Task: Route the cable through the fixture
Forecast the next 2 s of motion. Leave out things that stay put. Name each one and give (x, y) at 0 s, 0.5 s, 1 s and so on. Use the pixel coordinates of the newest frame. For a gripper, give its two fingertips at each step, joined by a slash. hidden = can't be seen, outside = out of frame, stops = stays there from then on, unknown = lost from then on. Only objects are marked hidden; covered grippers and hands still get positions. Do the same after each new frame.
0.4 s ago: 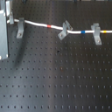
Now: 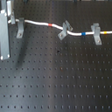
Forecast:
white cable with colored bands: (57, 26) (56, 26) (55, 26) (54, 27) (54, 27)
robot gripper: (13, 24)/(14, 21) (13, 20)/(14, 17) (13, 17)/(14, 15) (12, 16)/(13, 13) (11, 15)/(12, 12)

